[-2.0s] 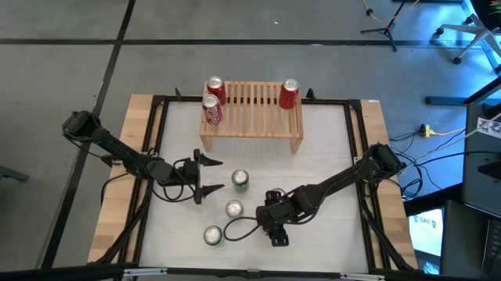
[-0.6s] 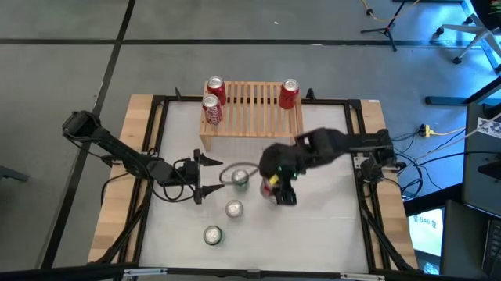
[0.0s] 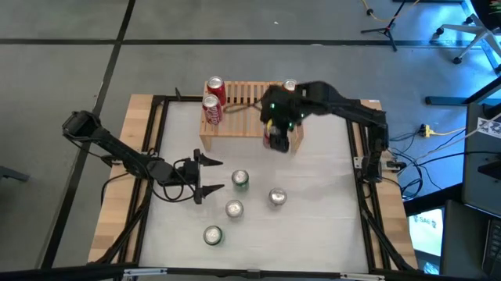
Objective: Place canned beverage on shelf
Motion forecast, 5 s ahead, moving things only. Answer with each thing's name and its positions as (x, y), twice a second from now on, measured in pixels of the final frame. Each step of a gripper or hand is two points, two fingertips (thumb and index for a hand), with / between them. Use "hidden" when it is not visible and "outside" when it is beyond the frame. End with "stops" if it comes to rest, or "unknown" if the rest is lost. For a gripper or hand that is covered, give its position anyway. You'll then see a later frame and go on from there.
red cola can: (272, 137) (271, 114) (269, 96) (262, 97) (262, 93) stops
human hand: outside outside outside (295, 278)/(291, 269) (297, 273)/(292, 262) (297, 272)/(291, 260) (297, 271)/(291, 257) (301, 271)/(294, 257) (307, 271)/(294, 259) (313, 271)/(294, 261) (315, 271)/(294, 261)
robot's right gripper: (269, 142)/(272, 127) (270, 111)/(274, 98) (266, 98)/(271, 86) (258, 100)/(262, 87) (260, 96)/(263, 83) (260, 95)/(264, 83) stops

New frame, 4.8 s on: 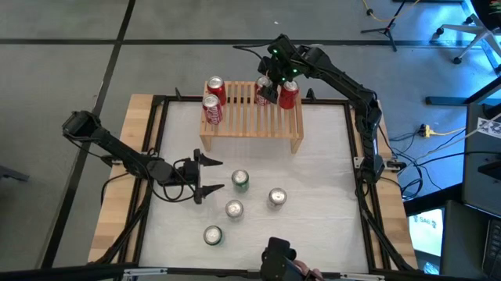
robot's left gripper: (224, 164)/(225, 185) (224, 164)/(225, 185) (224, 164)/(225, 185) (224, 164)/(225, 185) (224, 164)/(225, 185) (223, 162)/(224, 182) (228, 159)/(228, 180) (244, 167)/(246, 191) (245, 162)/(248, 184) (245, 157)/(249, 179) (245, 158)/(250, 180)
robot's right gripper: (258, 93)/(263, 79) (258, 93)/(263, 79) (258, 94)/(264, 78) (259, 91)/(264, 75) (265, 83)/(271, 66) (282, 102)/(285, 82) (303, 138)/(299, 115) (308, 168)/(299, 145) (305, 185)/(296, 163) (293, 188)/(286, 167) (281, 197)/(275, 178)

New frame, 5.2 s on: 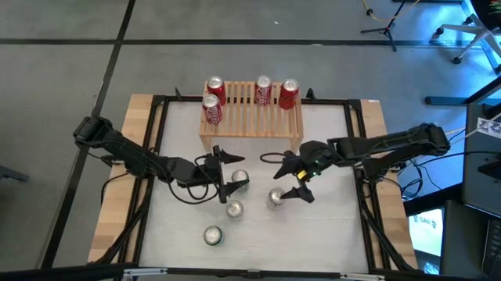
silver soda can: (276, 198) (276, 198) (276, 198) (276, 198) (276, 198) (278, 197) (279, 185) (277, 150) (273, 123) (268, 113) (265, 113)
robot's right gripper: (280, 199)/(274, 181) (280, 209)/(276, 188) (277, 210)/(274, 189) (277, 210)/(275, 190) (276, 208)/(275, 192) (277, 207)/(275, 191) (279, 193)/(275, 176) (277, 161)/(273, 143) (273, 129)/(269, 113) (269, 120)/(266, 104) (267, 121)/(263, 106)

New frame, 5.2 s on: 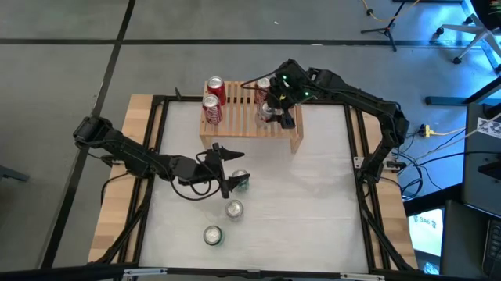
robot's left gripper: (245, 154)/(251, 174) (245, 154)/(251, 174) (245, 154)/(251, 174) (245, 154)/(251, 174) (245, 155)/(251, 175) (246, 158)/(250, 177) (250, 159)/(255, 180) (238, 176)/(244, 196) (232, 185)/(237, 205) (235, 197)/(239, 217) (234, 202)/(238, 222)
robot's right gripper: (267, 121)/(263, 106) (266, 120)/(263, 104) (267, 121)/(263, 103) (268, 116)/(266, 96) (270, 116)/(267, 96) (274, 115)/(273, 94) (289, 131)/(287, 108) (307, 164)/(301, 140) (293, 177)/(288, 154) (288, 182)/(283, 161) (286, 183)/(281, 161)

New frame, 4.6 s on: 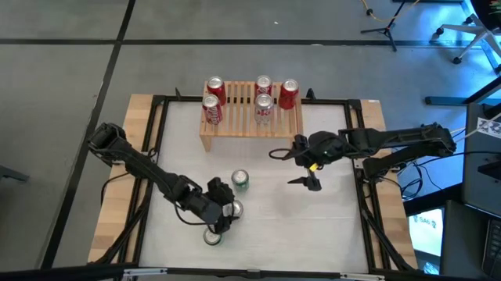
silver soda can: (234, 210) (234, 210) (234, 210) (234, 210) (234, 210) (234, 210) (238, 208) (246, 202) (251, 204) (250, 212) (254, 215)
robot's left gripper: (235, 197)/(240, 217) (234, 202)/(238, 222) (234, 201)/(238, 221) (234, 200)/(237, 221) (235, 203)/(236, 219) (235, 203)/(236, 219) (240, 198)/(239, 215) (248, 192)/(247, 208) (254, 195)/(252, 212) (252, 206)/(246, 222) (262, 205)/(254, 222)
robot's right gripper: (288, 182)/(283, 161) (286, 183)/(281, 161) (286, 183)/(281, 161) (286, 183)/(281, 161) (286, 183)/(281, 161) (286, 183)/(281, 161) (282, 184)/(277, 162) (285, 194)/(274, 173) (284, 197)/(274, 176) (282, 206)/(270, 188) (275, 210)/(262, 193)

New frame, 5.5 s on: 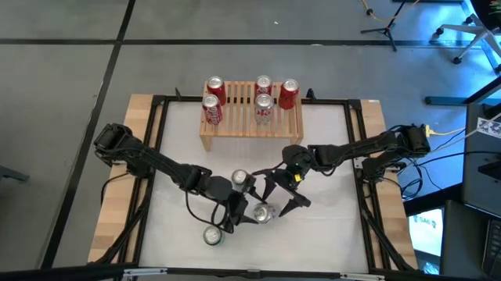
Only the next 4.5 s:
silver soda can: (263, 213) (261, 212) (254, 222) stops
robot's left gripper: (267, 203)/(259, 220) (265, 202)/(258, 219) (260, 214)/(252, 229) (260, 214)/(253, 229) (260, 213)/(253, 229) (261, 212)/(254, 228) (261, 212)/(254, 228) (262, 210)/(254, 228) stops

